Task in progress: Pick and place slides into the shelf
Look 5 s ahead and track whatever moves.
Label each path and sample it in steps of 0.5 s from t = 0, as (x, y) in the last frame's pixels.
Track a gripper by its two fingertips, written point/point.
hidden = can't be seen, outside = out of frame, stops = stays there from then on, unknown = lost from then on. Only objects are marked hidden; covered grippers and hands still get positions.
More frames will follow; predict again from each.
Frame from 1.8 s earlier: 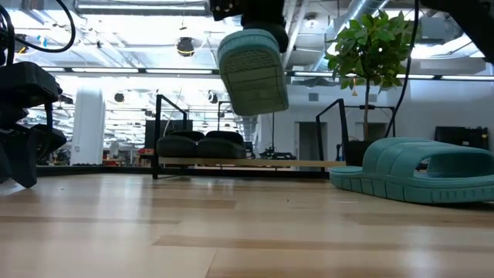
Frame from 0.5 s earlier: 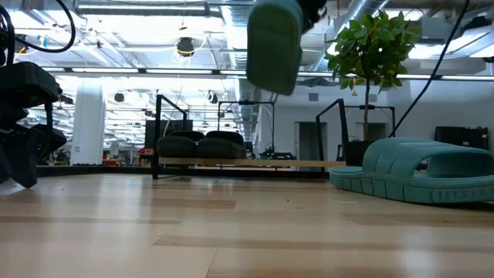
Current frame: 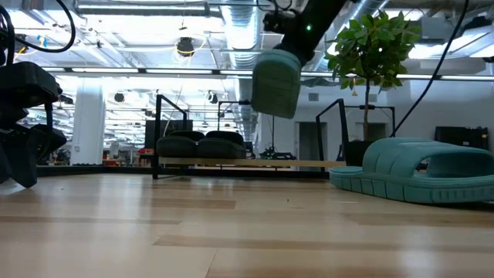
teal slide sandal: (276, 83) (269, 111) (269, 120) (272, 121) (271, 123) (268, 126) (265, 128) (266, 129) stops
robot's right gripper: (275, 81)/(275, 81) (268, 106)/(268, 106) (269, 113)/(269, 113) (272, 114)/(272, 114) (266, 115)/(266, 115) (260, 118)/(260, 118) (263, 120)/(263, 120) (264, 121)/(264, 121) stops

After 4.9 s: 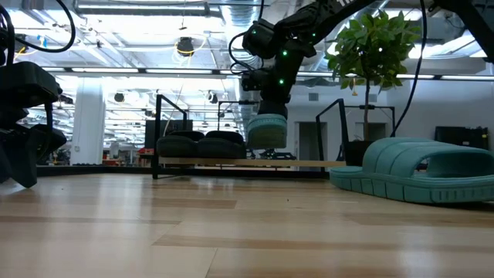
teal slide sandal: (267, 131) (265, 139) (264, 145) stops
robot's right gripper: (263, 124)/(263, 124) (263, 130)/(263, 130) (261, 138)/(261, 138) (260, 140)/(260, 137) (258, 141)/(259, 137) (256, 143)/(256, 135) (253, 127)/(253, 118) (253, 70)/(260, 68) outside outside outside

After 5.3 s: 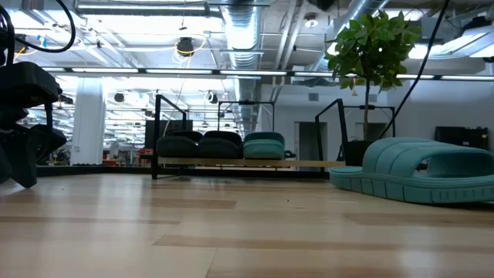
robot's right gripper: outside/(225, 9) outside outside (240, 43)/(254, 53) (319, 30)/(331, 37) (356, 9)/(369, 22) (460, 97)/(492, 105) (461, 166)/outside outside outside outside

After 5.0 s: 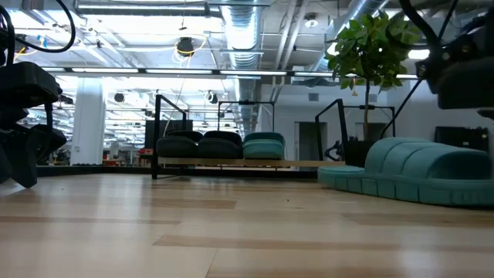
robot's right gripper: outside outside outside (382, 113)/(404, 122) (438, 172)/(450, 168) outside outside outside outside (336, 31)/(336, 31) (300, 73)/(300, 74)

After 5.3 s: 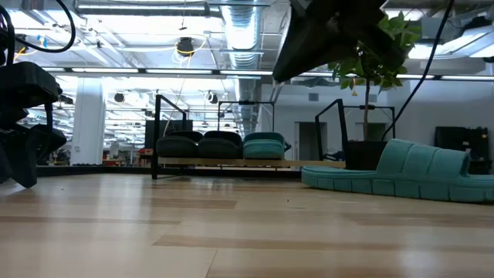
robot's right gripper: (276, 78)/(276, 78) (268, 93)/(269, 93) (254, 104)/(254, 104) (263, 114)/(263, 114) (264, 114)/(265, 114) (263, 104)/(263, 104) (293, 83)/(293, 83) (298, 91)/(299, 91) (300, 96)/(301, 96) (362, 107)/(362, 107) (394, 131)/(394, 131)

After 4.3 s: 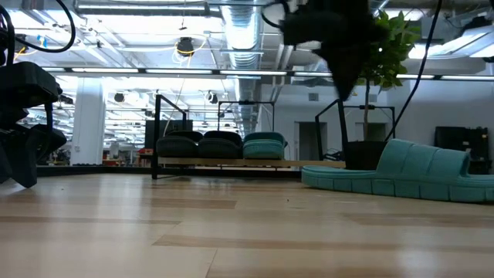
teal slide sandal: (408, 172) (408, 172) (408, 172) (411, 172) (426, 173) (437, 174) stops
robot's right gripper: (340, 102)/(340, 102) (381, 123)/(381, 123) (379, 144)/(379, 144) (384, 148)/(384, 148) (441, 150)/(441, 150) outside outside (466, 107)/(466, 107) (332, 76)/(357, 91) (297, 94)/(320, 103) (309, 98)/(321, 103)

